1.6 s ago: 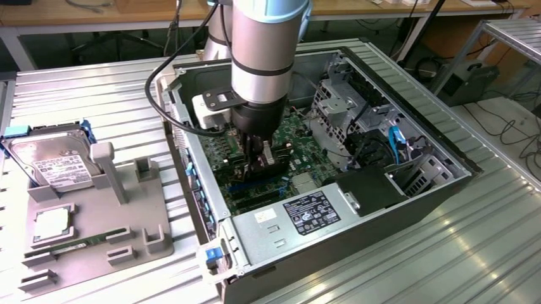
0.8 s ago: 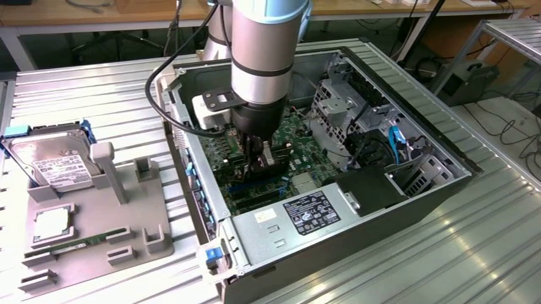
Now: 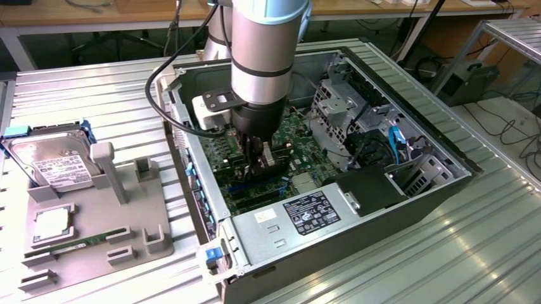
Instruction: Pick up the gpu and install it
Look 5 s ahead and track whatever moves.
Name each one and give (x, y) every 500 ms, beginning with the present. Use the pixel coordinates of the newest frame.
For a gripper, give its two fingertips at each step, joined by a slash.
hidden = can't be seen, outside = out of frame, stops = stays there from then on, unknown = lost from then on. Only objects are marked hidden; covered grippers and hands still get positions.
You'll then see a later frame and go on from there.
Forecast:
gripper: (249, 167)/(254, 177) (250, 161)/(255, 171) (256, 157)/(260, 163) (267, 157)/(267, 158) (268, 157)/(268, 157) (268, 157)/(268, 157) (260, 160)/(260, 160) (256, 162)/(256, 162) (253, 161)/(253, 162) (250, 164)/(250, 164) (249, 165)/(249, 166)

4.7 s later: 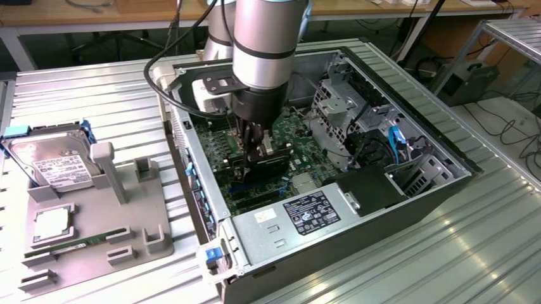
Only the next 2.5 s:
gripper: (250, 164)/(250, 165) (249, 166)/(249, 166) (249, 164)/(250, 164) (254, 161)/(254, 161) (263, 158)/(264, 158) (267, 156)/(267, 156)

